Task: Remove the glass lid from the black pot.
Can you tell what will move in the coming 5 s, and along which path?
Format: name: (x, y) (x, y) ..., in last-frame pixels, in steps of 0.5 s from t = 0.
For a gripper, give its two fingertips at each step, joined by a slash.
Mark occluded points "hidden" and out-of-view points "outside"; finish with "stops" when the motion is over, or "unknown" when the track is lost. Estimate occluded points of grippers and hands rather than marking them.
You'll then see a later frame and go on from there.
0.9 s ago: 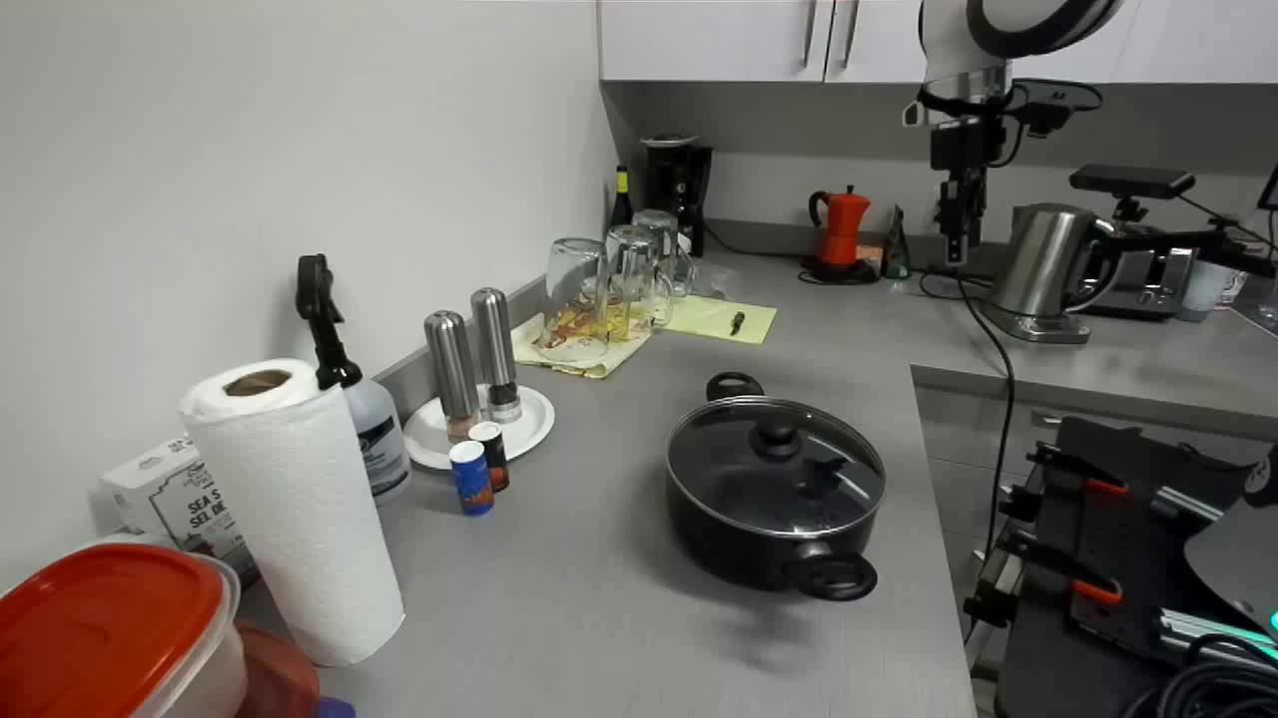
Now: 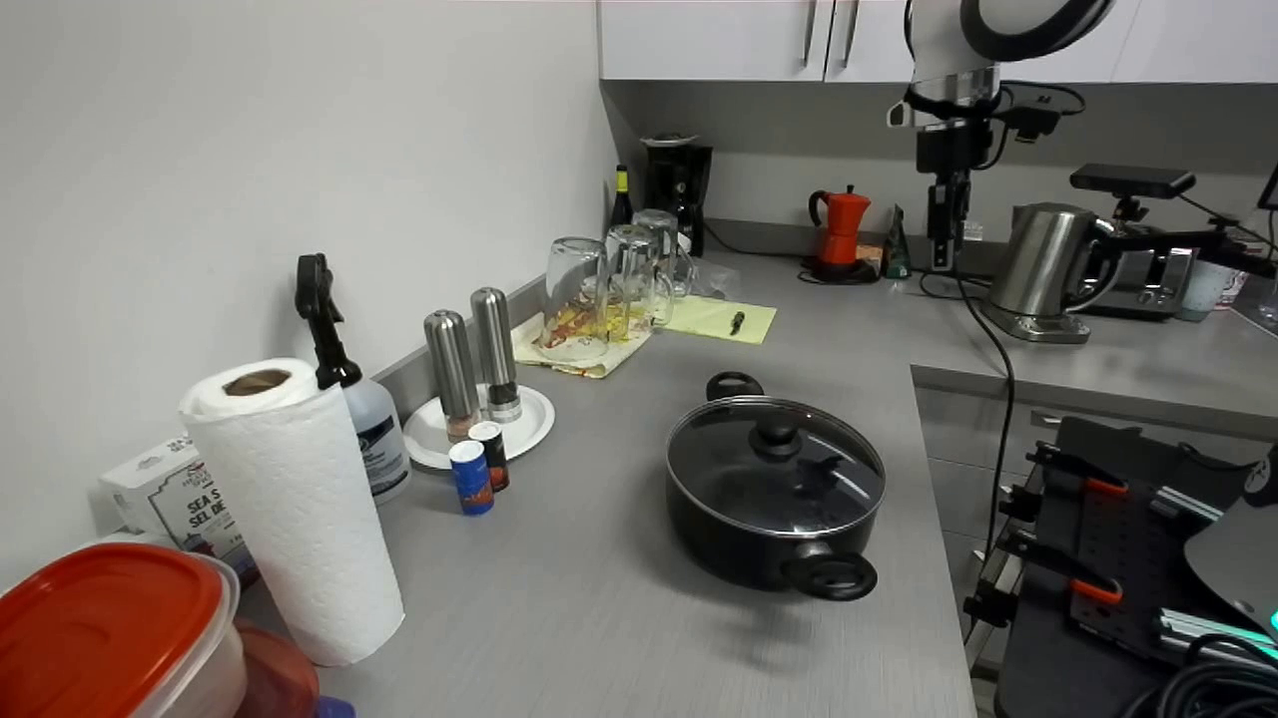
glass lid with black knob: (775, 465) (775, 465) (775, 465) (775, 465) (775, 465) (775, 465) (775, 466) (774, 464) (759, 415) (765, 333) (800, 315)
gripper: (952, 250)/(941, 270) (898, 273)/(895, 295) (854, 319)/(861, 347) (815, 368)/(830, 402) (788, 391)/(809, 430) (776, 406)/(802, 446) (772, 420)/(791, 446) (771, 421)/(786, 442) (758, 373)/(770, 393) (774, 299)/(776, 312) (816, 282)/(810, 289)

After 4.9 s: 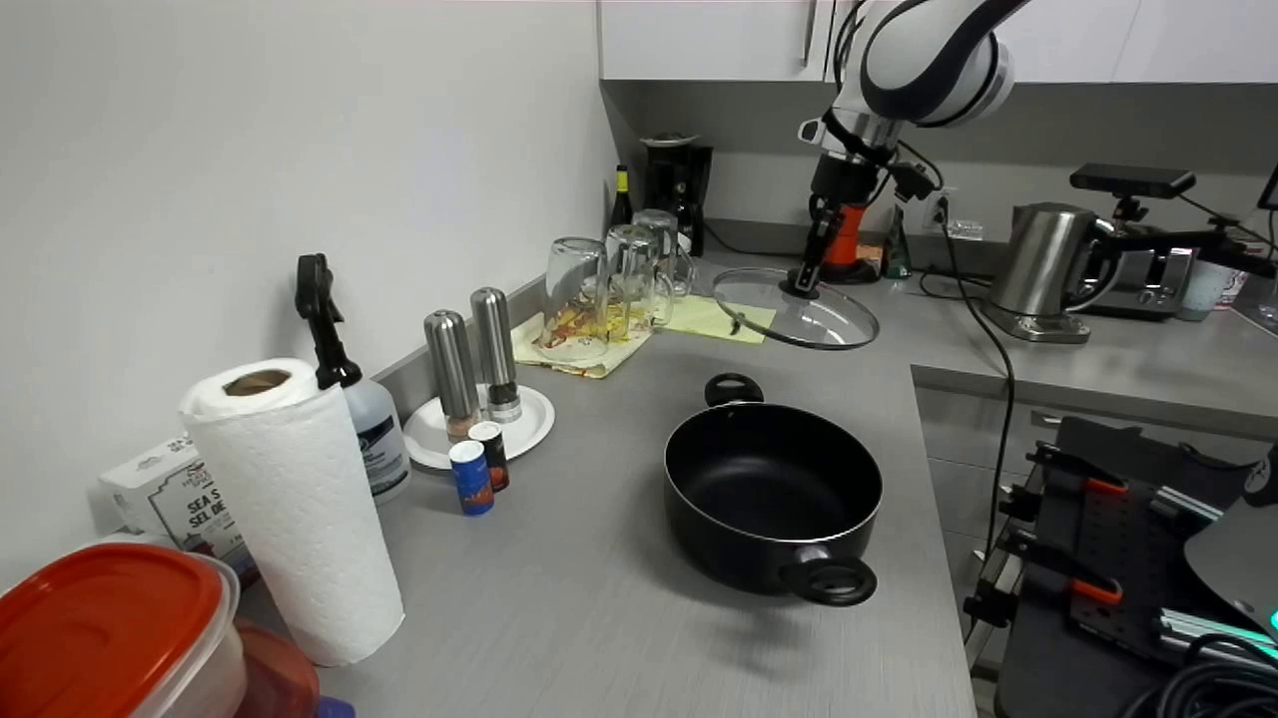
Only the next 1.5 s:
glass lid with black knob: (795, 307) (813, 337) (808, 382) (803, 401)
gripper: (807, 280)/(802, 289) (829, 311)/(818, 316) (819, 364)/(808, 371) (811, 381)/(800, 390)

